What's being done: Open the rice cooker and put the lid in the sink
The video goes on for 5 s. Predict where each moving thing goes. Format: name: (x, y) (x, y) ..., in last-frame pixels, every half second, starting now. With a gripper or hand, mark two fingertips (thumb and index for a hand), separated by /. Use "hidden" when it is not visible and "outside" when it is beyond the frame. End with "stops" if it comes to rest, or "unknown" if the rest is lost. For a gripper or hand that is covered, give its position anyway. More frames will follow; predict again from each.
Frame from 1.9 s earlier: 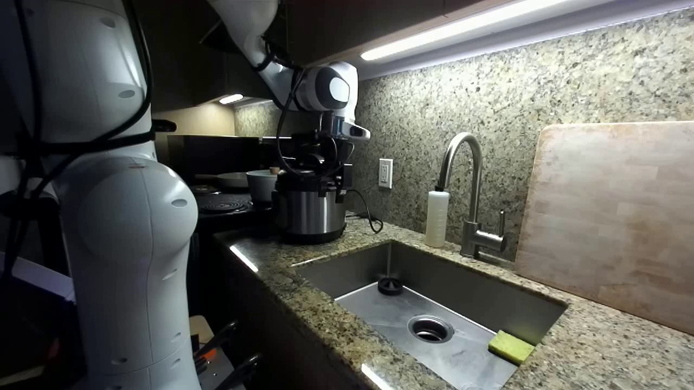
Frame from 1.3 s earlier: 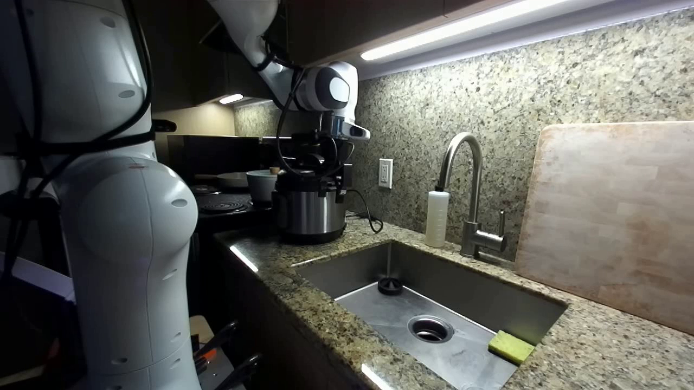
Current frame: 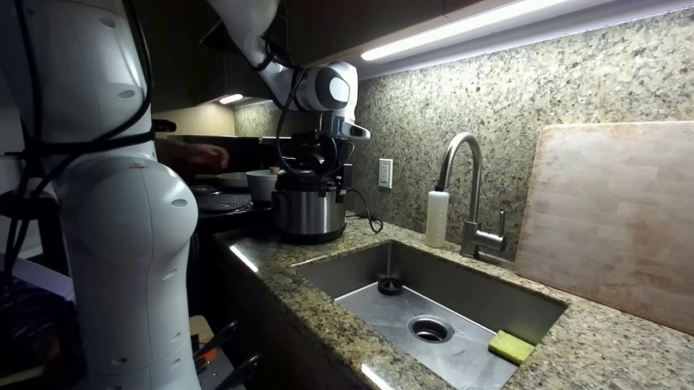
black rice cooker lid: (310, 174) (303, 174) (296, 174) (291, 173) stops
stainless steel rice cooker: (310, 212) (303, 213) (296, 213) (291, 213) stops
human hand: (218, 170)/(227, 167) (238, 170)/(245, 166) (257, 169)/(264, 165) (263, 173)/(271, 165) (250, 179)/(261, 165) (250, 177)/(264, 161) (265, 166)/(276, 161) (266, 166)/(276, 161) (266, 166)/(278, 164) outside outside

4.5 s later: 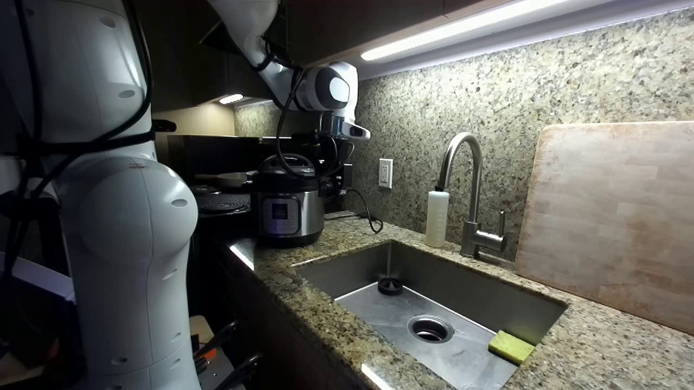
gripper: (339, 203)/(324, 198) (339, 203)/(324, 198) (339, 203)/(324, 198) (339, 203)/(324, 198) (339, 203)/(324, 198) (342, 203)/(326, 197) (345, 195)/(329, 190) (337, 178)/(321, 175) (329, 165)/(312, 163) (315, 157)/(299, 156) (305, 149)/(291, 148)

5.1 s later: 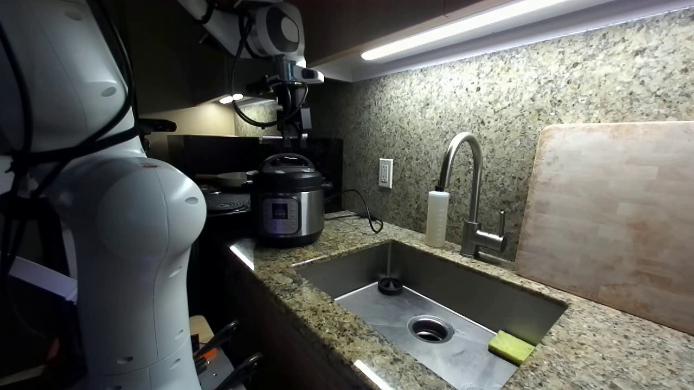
gripper: (303, 148)/(289, 147) (292, 144)/(281, 142) (277, 142)/(268, 141) (273, 143)/(264, 142) (275, 150)/(267, 149) (286, 155)/(279, 153) (282, 163)/(276, 161) (285, 166)/(282, 165) (284, 168)/(283, 168) (285, 166)/(284, 165) (284, 161)/(283, 161)

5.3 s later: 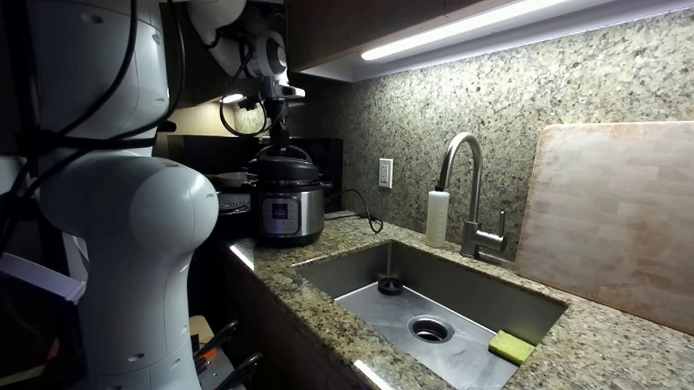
black rice cooker lid: (284, 166) (284, 163) (283, 160) (283, 158) (285, 154) (291, 151) (301, 147) (310, 144) (322, 148) (332, 155) (337, 166)
gripper: (283, 158)/(282, 158) (283, 156)/(282, 155) (284, 153)/(283, 153) (284, 150)/(283, 149) (287, 145)/(286, 145) (289, 144)/(288, 143) (299, 138)/(299, 138) (311, 134)/(310, 134) (322, 141)/(322, 141) (333, 147)/(333, 147) (337, 158)/(337, 157)

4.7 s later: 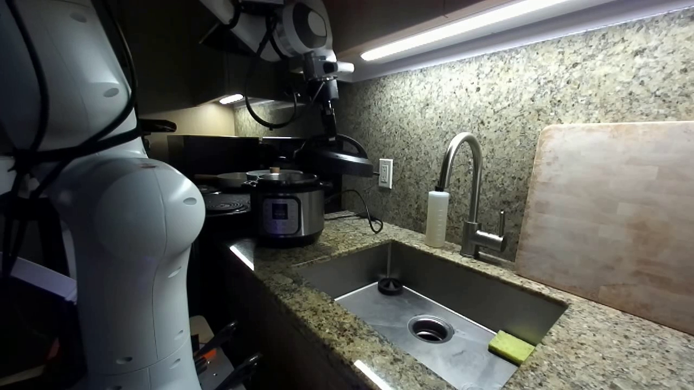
black rice cooker lid: (334, 157) (338, 170) (341, 182) (343, 193) (343, 203) (342, 211) (342, 219) (351, 222) (361, 225) (370, 229) (375, 238)
gripper: (335, 150)/(334, 150) (339, 161)/(339, 161) (342, 172)/(342, 171) (345, 182)/(345, 182) (344, 192)/(345, 191) (344, 200)/(344, 200) (343, 209)/(344, 208) (347, 212)/(347, 211) (358, 215)/(359, 215) (371, 217)/(372, 216) (377, 226)/(378, 226)

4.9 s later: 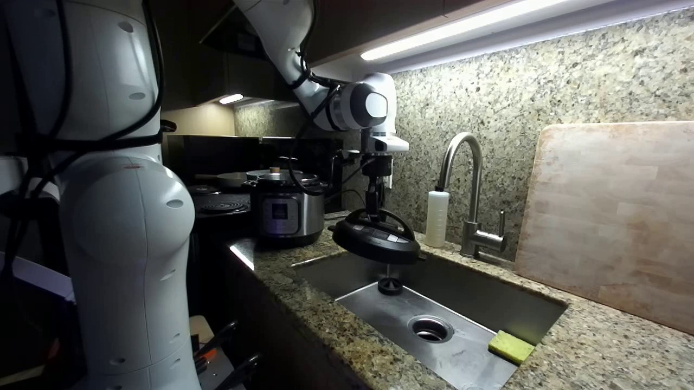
black rice cooker lid: (375, 237) (377, 246) (379, 258) (378, 273) (377, 284) (375, 288) (374, 292) (373, 295) (375, 298) (378, 301) (380, 303)
gripper: (377, 225)/(377, 224) (378, 234)/(379, 233) (380, 244)/(381, 243) (379, 258)/(380, 257) (377, 268)/(379, 267) (375, 275)/(376, 274) (372, 278)/(373, 277) (373, 282)/(375, 282) (373, 279)/(375, 278) (378, 288)/(380, 287) (380, 289)/(382, 288)

